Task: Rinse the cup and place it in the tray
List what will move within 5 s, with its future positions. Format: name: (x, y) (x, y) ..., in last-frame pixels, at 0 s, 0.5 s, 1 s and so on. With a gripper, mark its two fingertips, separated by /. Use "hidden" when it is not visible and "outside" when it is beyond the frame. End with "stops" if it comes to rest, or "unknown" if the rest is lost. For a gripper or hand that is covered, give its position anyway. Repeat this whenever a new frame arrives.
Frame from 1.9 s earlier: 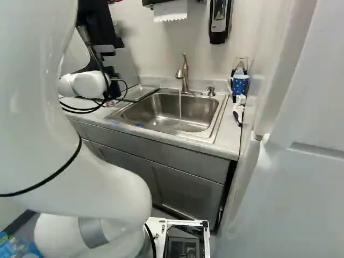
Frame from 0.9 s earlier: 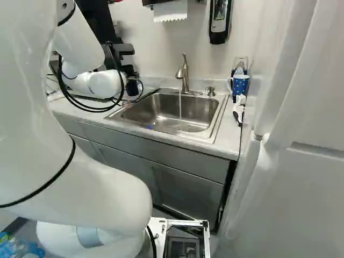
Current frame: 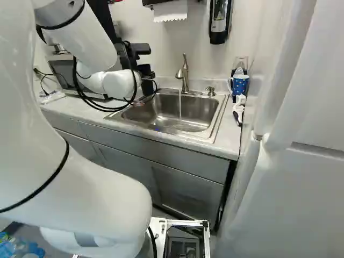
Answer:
dark blue cup: (146, 80) (153, 85) (161, 90) (168, 95) (175, 99) (180, 103) stops
black robot gripper: (141, 75)/(154, 74) (148, 80)/(161, 80) (155, 85)/(169, 85) (163, 91)/(176, 91) (169, 95)/(183, 95) (174, 99)/(187, 99) stops

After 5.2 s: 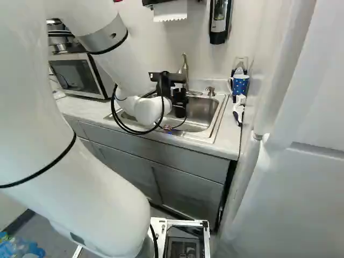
dark blue cup: (180, 103) (180, 103) (180, 103) (180, 103) (180, 103) (180, 103) (180, 103) (180, 103) (180, 103) (178, 103) (171, 102)
black robot gripper: (174, 99)/(187, 99) (174, 99)/(187, 99) (174, 99)/(187, 99) (174, 99)/(187, 99) (174, 99)/(187, 99) (174, 99)/(187, 99) (174, 99)/(187, 99) (174, 99)/(187, 99) (174, 99)/(187, 99) (172, 99)/(185, 100) (166, 98)/(179, 99)

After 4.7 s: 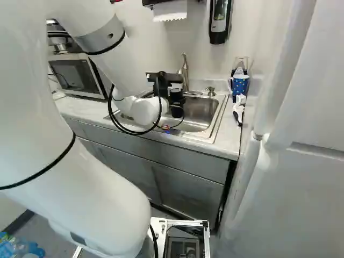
dark blue cup: (176, 103) (168, 102) (162, 96) (156, 93) (151, 91) (146, 91) (145, 92) (142, 93) (140, 93) (138, 92) (137, 90)
black robot gripper: (170, 99)/(184, 100) (162, 98)/(176, 98) (156, 92)/(170, 93) (151, 88)/(164, 89) (145, 86)/(159, 86) (141, 86)/(155, 86) (139, 86)/(153, 88) (138, 87)/(151, 89) (138, 85)/(149, 92) (138, 84)/(147, 94) (138, 82)/(145, 93)

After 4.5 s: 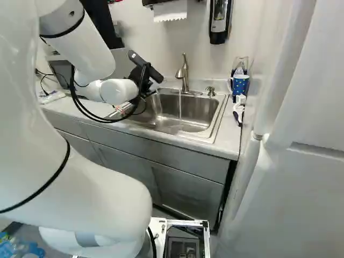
dark blue cup: (138, 92) (137, 90) (136, 87) (135, 84) (135, 80) (135, 76) (135, 74) (135, 74) (135, 74) (135, 76) (135, 78)
black robot gripper: (138, 84)/(147, 94) (138, 82)/(145, 93) (138, 80)/(143, 92) (139, 77)/(140, 91) (140, 74)/(138, 87) (142, 72)/(136, 84) (143, 71)/(135, 82) (144, 71)/(135, 82) (143, 71)/(135, 82) (141, 70)/(136, 83) (139, 72)/(138, 85)

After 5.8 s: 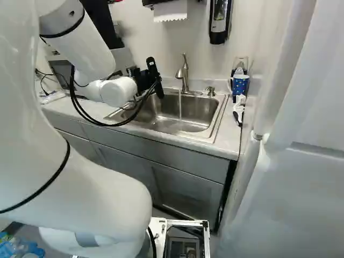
dark blue cup: (134, 82) (135, 84) (136, 84) (138, 84) (141, 84) (142, 83) (143, 83) (143, 83) (141, 82) (136, 81) (134, 80)
black robot gripper: (136, 74)/(141, 87) (134, 75)/(144, 86) (135, 76)/(146, 85) (135, 77)/(148, 83) (136, 78)/(150, 81) (137, 79)/(150, 80) (137, 79)/(150, 79) (137, 79)/(150, 78) (135, 78)/(148, 77) (130, 77)/(143, 76) (128, 76)/(140, 75)

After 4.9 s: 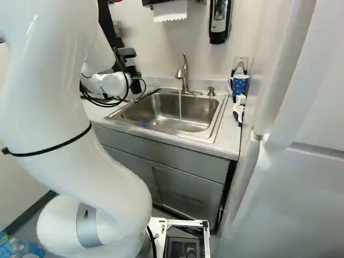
black robot gripper: (128, 76)/(140, 75) (128, 77)/(140, 76) (128, 80)/(140, 80) (126, 80)/(142, 80) (125, 80)/(143, 80) (124, 80)/(144, 80) (123, 77)/(144, 76) (123, 74)/(144, 73) (123, 70)/(144, 69) (123, 64)/(144, 64) (124, 61)/(144, 61)

